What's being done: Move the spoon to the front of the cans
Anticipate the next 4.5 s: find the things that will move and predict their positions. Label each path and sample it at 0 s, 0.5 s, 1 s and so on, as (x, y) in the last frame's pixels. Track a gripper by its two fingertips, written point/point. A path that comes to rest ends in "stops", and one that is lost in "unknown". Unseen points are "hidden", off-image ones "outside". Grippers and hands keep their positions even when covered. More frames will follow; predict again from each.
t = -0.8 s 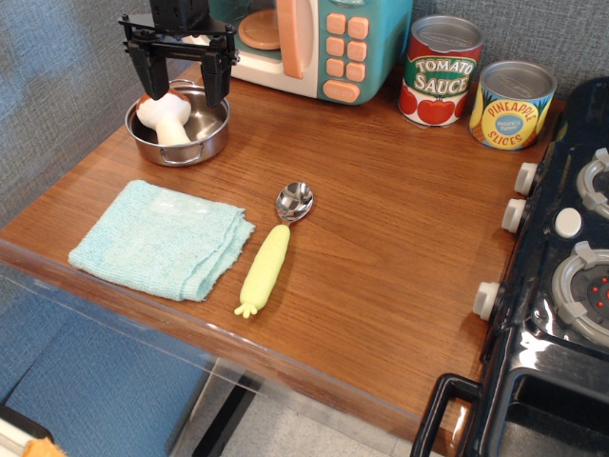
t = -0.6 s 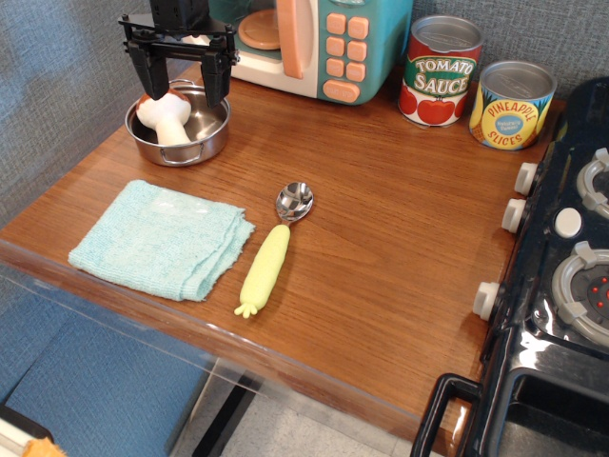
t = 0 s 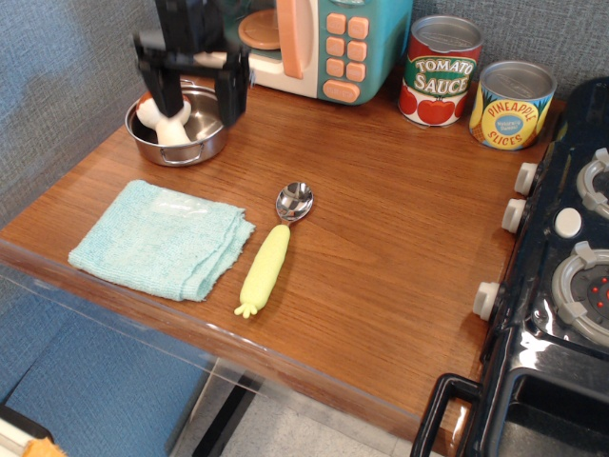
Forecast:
spoon with light green handle: (274, 249) (274, 249) (274, 249) (273, 249) (270, 250) (329, 195) (426, 174) (429, 175) stops
black robot gripper: (171, 116)/(229, 125) (192, 184)/(259, 197) (215, 246)/(284, 262) (225, 282)/(280, 295) (230, 289)/(270, 299) (291, 235)/(326, 244) (387, 209)/(422, 219) (387, 208)/(433, 219) (387, 207)/(445, 219) (391, 185)/(460, 198)

